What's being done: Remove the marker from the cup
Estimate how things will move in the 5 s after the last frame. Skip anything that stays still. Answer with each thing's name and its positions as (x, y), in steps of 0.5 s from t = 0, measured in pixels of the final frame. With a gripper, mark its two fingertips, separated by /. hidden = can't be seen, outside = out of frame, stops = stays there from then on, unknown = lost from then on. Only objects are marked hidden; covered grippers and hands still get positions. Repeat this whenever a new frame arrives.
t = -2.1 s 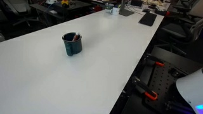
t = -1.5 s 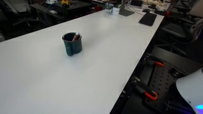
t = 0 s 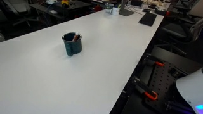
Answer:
gripper: outside outside outside outside (81, 1)/(87, 3) (80, 11)/(87, 12) (81, 11)/(88, 13) (77, 16)/(85, 17) (69, 22)/(77, 24) (67, 25)/(75, 27) (68, 30)/(76, 31)

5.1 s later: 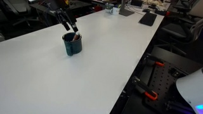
brown-capped marker: (73, 41) (73, 41) (73, 41) (73, 41) (73, 41) (73, 41) (74, 41) (74, 41) (75, 35) (76, 21) (82, 17)
gripper: (69, 30)/(76, 31) (69, 31)/(75, 32) (71, 32)/(77, 33) (72, 33)/(77, 33) (72, 32)/(77, 33) (72, 33)/(77, 34) (76, 38)/(79, 38) (77, 38)/(79, 38) (77, 33)/(78, 34) (79, 19)/(80, 19) (86, 15)/(86, 15)

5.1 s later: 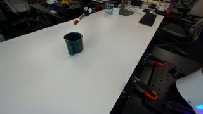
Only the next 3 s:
brown-capped marker: (82, 16) (87, 25) (92, 28) (94, 32) (93, 38) (92, 42) (93, 46)
gripper: (86, 17)/(87, 16) (92, 28)/(92, 27) (96, 29)/(96, 28) (98, 32)/(98, 32) (96, 39)/(96, 39) (96, 41)/(96, 41) (96, 41)/(96, 41)

